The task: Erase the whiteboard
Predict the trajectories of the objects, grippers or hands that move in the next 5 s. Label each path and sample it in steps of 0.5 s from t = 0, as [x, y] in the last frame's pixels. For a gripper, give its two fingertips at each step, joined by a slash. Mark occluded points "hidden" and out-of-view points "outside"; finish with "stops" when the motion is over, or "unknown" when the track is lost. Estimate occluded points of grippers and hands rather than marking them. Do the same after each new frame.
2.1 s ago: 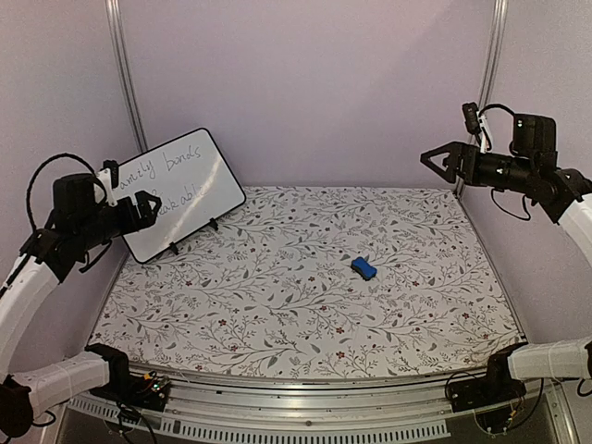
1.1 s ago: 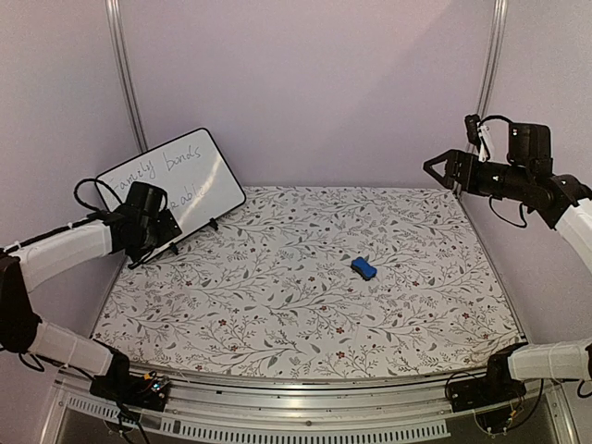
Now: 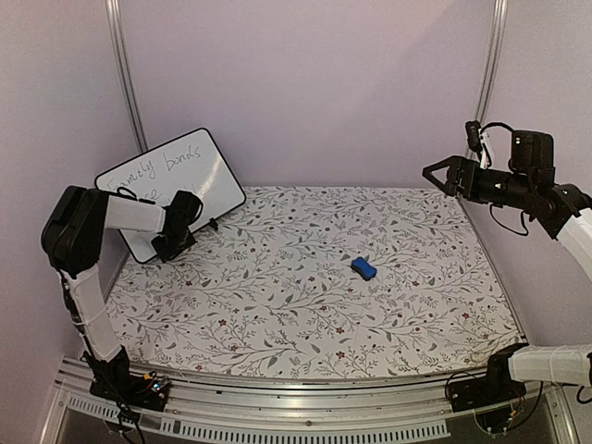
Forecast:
whiteboard with handwriting: [173, 192] [173, 192] [173, 192] [178, 194] [196, 196] [233, 201] [255, 204] [261, 208] stops
robot's left gripper: [161, 253]/[178, 242] [167, 252]/[177, 246] [171, 250]/[173, 248] [175, 251]/[178, 249] [192, 256]/[195, 255] [222, 262]/[225, 261] [247, 270]/[251, 269] [261, 278]/[271, 276] [255, 284]/[286, 277] [239, 257]/[279, 248] [186, 251]/[225, 239]
robot's right gripper: [423, 172]/[445, 180] [422, 171]/[443, 179] [421, 171]/[441, 179] [418, 175]/[437, 184] [415, 179]/[435, 187] [407, 189]/[429, 197] [391, 215]/[418, 218] [386, 228]/[413, 229] [373, 245]/[400, 241] [363, 249]/[389, 237] [352, 271]/[374, 257]

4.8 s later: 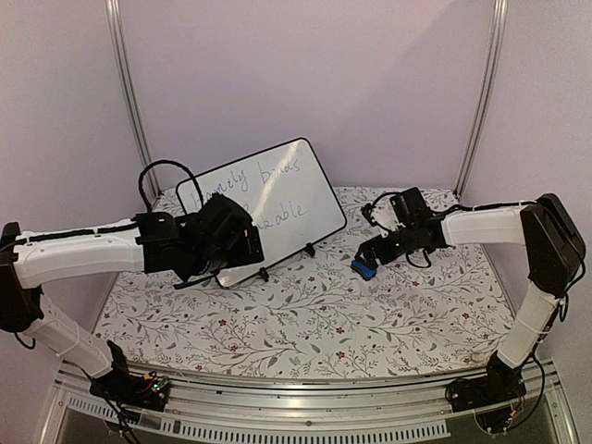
blue eraser: [364, 268] [364, 268] [364, 268] [362, 267] [356, 257] [340, 253] [340, 244] [342, 242] [342, 243] [341, 244] [339, 246]
robot's left gripper: [216, 250]/[257, 242] [172, 246]/[210, 232] [165, 247]/[203, 232] [163, 247]/[201, 231] [153, 243]/[190, 226] [133, 205]/[167, 187] [154, 166]/[182, 157] [180, 164]/[200, 159] [197, 167]/[208, 164] [203, 171]/[207, 169] [204, 172]/[209, 169]
robot's right gripper: [355, 259]/[380, 246] [353, 274]/[372, 261] [356, 273]/[367, 265] [357, 271]/[365, 266] [355, 270]/[362, 265] [337, 257]/[344, 251] [337, 249]/[343, 243] [337, 247]/[344, 241] [337, 248]/[344, 242] [336, 251]/[344, 243] [334, 253]/[342, 246]

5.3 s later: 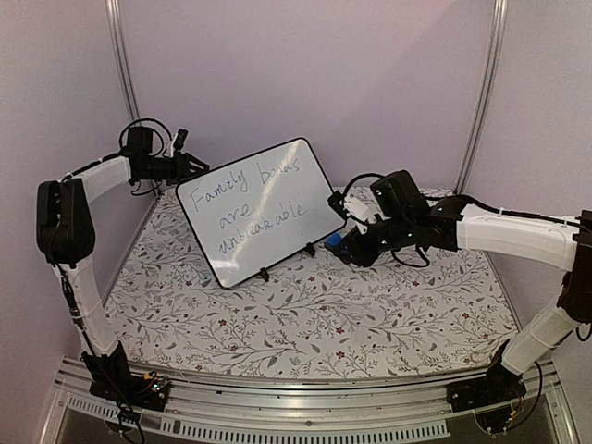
blue eraser: [338, 247] [336, 249] [335, 252] [335, 252] [334, 252] [334, 253] [334, 254] [334, 256] [334, 256] stops
robot's left gripper: [203, 173]/[208, 169] [204, 173]/[210, 167] [201, 176]/[209, 171] [197, 182]/[206, 175] [197, 188]/[206, 181] [200, 193]/[211, 184] [194, 169]/[208, 160] [207, 172]/[220, 165] [216, 178]/[224, 173] [222, 178]/[225, 176] [226, 178]/[226, 178]
robot's right gripper: [333, 254]/[341, 246] [332, 256]/[340, 248] [331, 258]/[339, 250] [330, 259]/[339, 251] [330, 260]/[338, 251] [329, 260]/[337, 252] [329, 261]/[337, 252] [330, 262]/[338, 254] [330, 263]/[338, 254] [328, 265]/[337, 256] [324, 265]/[333, 256]

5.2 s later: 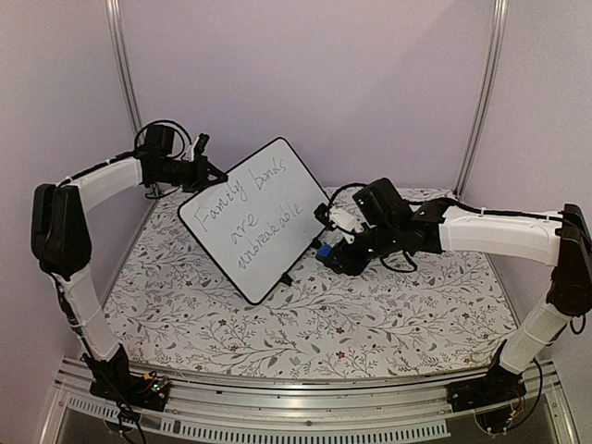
whiteboard with handwriting: [261, 218] [265, 221] [271, 227] stops
blue eraser: [328, 257] [328, 258] [328, 258] [328, 254] [324, 238] [311, 251] [297, 268] stops
robot's left gripper: [226, 180]/[226, 179] [228, 181]/[228, 181] [236, 186]/[237, 186] [235, 191]/[244, 185] [192, 173]/[214, 161] [172, 182]/[195, 171] [164, 185]/[187, 171] stops
robot's right gripper: [324, 265]/[333, 256] [324, 265]/[332, 256] [324, 264]/[332, 255] [324, 265]/[332, 256] [319, 247]/[328, 237] [313, 221]/[323, 210] [308, 221]/[317, 210] [302, 254]/[317, 236] [296, 264]/[315, 245] [293, 266]/[312, 249] [296, 273]/[313, 257]

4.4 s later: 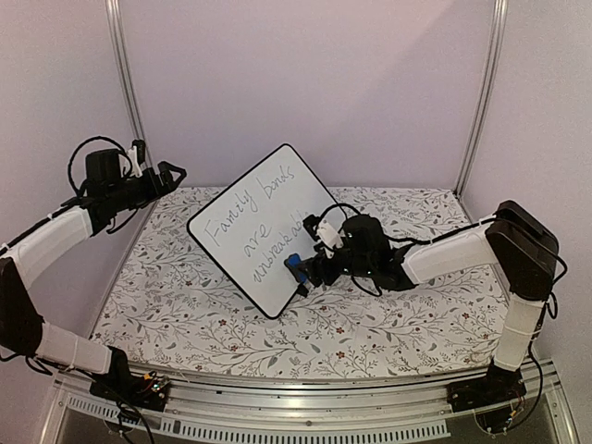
blue eraser: [297, 268] [297, 268] [297, 268] [297, 268] [297, 268] [298, 265] [301, 260] [297, 225] [260, 207] [245, 221] [270, 232]
robot's left gripper: [161, 186]/[184, 173] [161, 186]/[184, 173] [161, 187]/[185, 174] [163, 189]/[186, 176] [163, 190]/[186, 176] [163, 190]/[186, 176] [163, 190]/[187, 177] [163, 190]/[187, 177] [163, 185]/[186, 173] [182, 206]/[201, 199] [187, 185]/[205, 177]
robot's right gripper: [295, 267]/[314, 250] [295, 271]/[313, 255] [295, 274]/[312, 260] [296, 273]/[310, 261] [293, 271]/[306, 260] [294, 271]/[302, 263] [297, 265]/[304, 259] [293, 230]/[300, 224] [254, 204]/[260, 196] [237, 227]/[243, 219] [272, 252]/[279, 243]

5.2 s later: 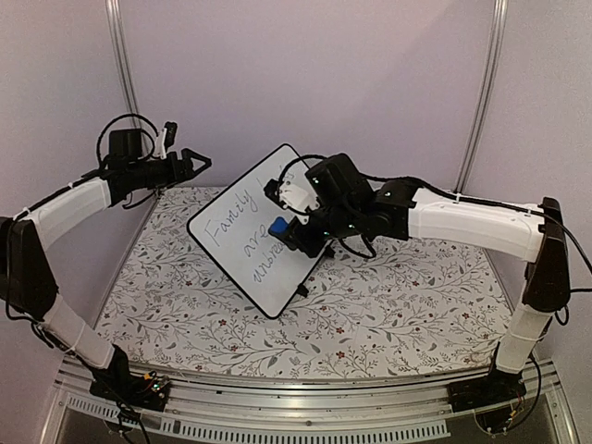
whiteboard with handwriting: [271, 228] [271, 228] [271, 228] [271, 228] [271, 228] [271, 230] [272, 230] [275, 231] [278, 231] [281, 234] [285, 237]
blue eraser: [284, 233] [318, 215] [334, 212] stops
robot's left gripper: [193, 171]/[210, 163] [223, 165]/[236, 161] [241, 171]/[246, 170] [243, 171]/[248, 169] [245, 177]/[250, 175] [249, 178]/[250, 178] [251, 179]/[252, 178] [259, 177]/[260, 177] [261, 178]/[261, 177] [267, 180]/[267, 180] [264, 190]/[271, 185]
robot's right gripper: [282, 239]/[289, 230] [323, 216]/[331, 209] [331, 217]/[340, 209] stops

